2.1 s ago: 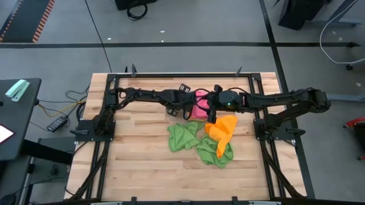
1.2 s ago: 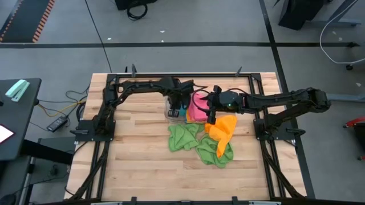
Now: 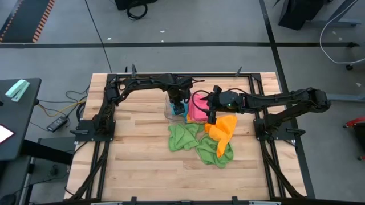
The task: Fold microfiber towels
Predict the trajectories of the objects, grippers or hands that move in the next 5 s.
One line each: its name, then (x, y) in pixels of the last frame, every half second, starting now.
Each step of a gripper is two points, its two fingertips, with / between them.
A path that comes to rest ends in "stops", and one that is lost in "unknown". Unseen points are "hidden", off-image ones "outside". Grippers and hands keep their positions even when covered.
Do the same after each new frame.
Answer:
robot's left gripper: (178, 105)/(180, 111) (176, 103)/(177, 108) (179, 98)/(178, 104) (176, 106)/(176, 111) (178, 106)/(178, 111) (180, 106)/(179, 110) (182, 115)/(181, 116) (179, 129)/(179, 130) (176, 146)/(176, 146) (174, 156)/(174, 156) (173, 146)/(173, 146)
robot's right gripper: (198, 109)/(200, 99) (198, 109)/(200, 99) (198, 109)/(200, 99) (198, 109)/(200, 99) (198, 109)/(200, 99) (201, 110)/(203, 101) (202, 118)/(203, 109) (199, 132)/(199, 123) (194, 133)/(196, 124) (189, 139)/(190, 130) (187, 151)/(188, 142)

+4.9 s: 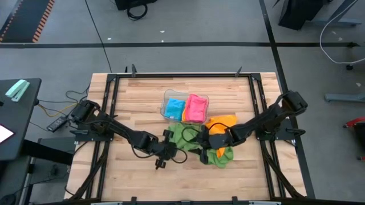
robot's left gripper: (175, 148)/(174, 149) (172, 148)/(172, 148) (172, 160)/(171, 160) (174, 161)/(174, 162) (169, 164)/(169, 165) (161, 153)/(161, 153) (156, 149)/(156, 149) (152, 143)/(152, 143) (150, 140)/(150, 141) (151, 136)/(151, 136) (153, 129)/(153, 130)
robot's right gripper: (188, 151)/(189, 142) (187, 149)/(189, 140) (184, 146)/(187, 137) (184, 149)/(187, 140) (182, 143)/(185, 133) (177, 139)/(179, 128) (177, 144)/(179, 134) (177, 154)/(179, 144) (173, 152)/(175, 142) (175, 144)/(177, 134) (184, 148)/(182, 138)

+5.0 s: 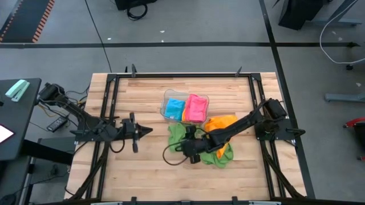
green towel: (184, 136) (184, 136) (182, 137) (181, 149) (182, 158) (175, 165) (177, 168) (184, 152) (183, 149) stops
robot's left gripper: (153, 129)/(153, 130) (153, 128)/(153, 129) (153, 130)/(153, 130) (153, 132)/(154, 133) (153, 133)/(154, 134) (156, 131)/(156, 135) stops
robot's right gripper: (184, 148)/(182, 138) (190, 141)/(189, 135) (188, 137)/(188, 137) (183, 144)/(183, 143) (182, 150)/(182, 150) (174, 159)/(174, 158) (176, 157)/(175, 157) (182, 138)/(181, 134) (183, 148)/(181, 142) (186, 154)/(186, 147) (184, 156)/(183, 149)

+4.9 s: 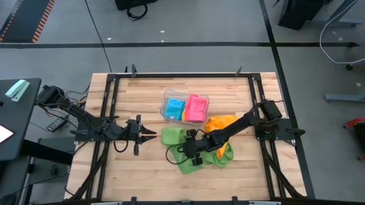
green towel: (183, 149) (181, 151) (178, 154) (178, 154) (178, 154) (178, 154) (178, 153) (179, 154) (182, 157) (178, 152) (176, 147)
robot's left gripper: (157, 133)/(157, 136) (157, 134)/(157, 137) (157, 133)/(157, 137) (157, 133)/(157, 137) (157, 133)/(157, 136) (157, 134)/(157, 137) (157, 134)/(157, 137) (157, 134)/(157, 137) (163, 136)/(163, 141) (164, 139)/(164, 143) (163, 139)/(162, 146)
robot's right gripper: (186, 153)/(185, 146) (176, 162)/(173, 156) (176, 159)/(174, 152) (182, 162)/(179, 155) (184, 178)/(179, 169) (184, 177)/(179, 169) (185, 165)/(184, 161) (182, 166)/(181, 166) (187, 159)/(187, 159) (178, 144)/(178, 143) (179, 138)/(179, 138)

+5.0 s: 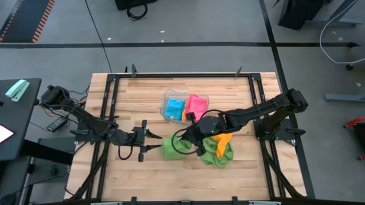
green towel: (176, 147) (178, 147) (179, 146) (179, 146) (179, 147) (180, 148) (183, 149) stops
robot's left gripper: (163, 139)/(162, 146) (164, 139)/(165, 148) (170, 136)/(171, 144) (170, 139)/(170, 144) (172, 138)/(171, 141) (177, 137)/(177, 138) (182, 147)/(181, 148) (182, 148)/(181, 149) (183, 142)/(182, 148) (183, 138)/(183, 148) (183, 141)/(183, 149)
robot's right gripper: (179, 138)/(179, 138) (186, 137)/(186, 136) (185, 134)/(186, 134) (185, 136)/(185, 135) (184, 137)/(184, 136) (185, 141)/(185, 141) (187, 147)/(187, 147) (187, 147)/(187, 147) (187, 149)/(187, 149) stops

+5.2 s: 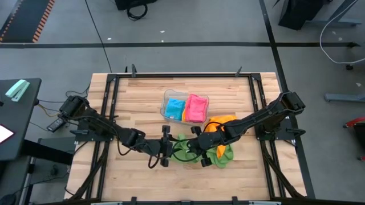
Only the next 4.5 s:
green towel: (185, 149) (185, 149) (185, 149) (184, 149) (184, 149) (184, 149) (182, 149) (182, 150) (181, 148) (178, 144)
robot's left gripper: (182, 141)/(182, 148) (182, 142)/(181, 147) (182, 146)/(182, 148) (182, 148)/(182, 148) (181, 147)/(181, 148) (178, 146)/(178, 146) (178, 145)/(178, 146) (177, 145)/(177, 146) (178, 138)/(178, 139) (177, 127)/(177, 127)
robot's right gripper: (188, 152)/(188, 151) (188, 152)/(188, 151) (188, 152)/(188, 151) (189, 152)/(189, 152) (190, 150)/(189, 146) (201, 152)/(199, 143) (196, 147)/(195, 139) (193, 160)/(190, 152) (197, 156)/(196, 148) (194, 145)/(194, 136)

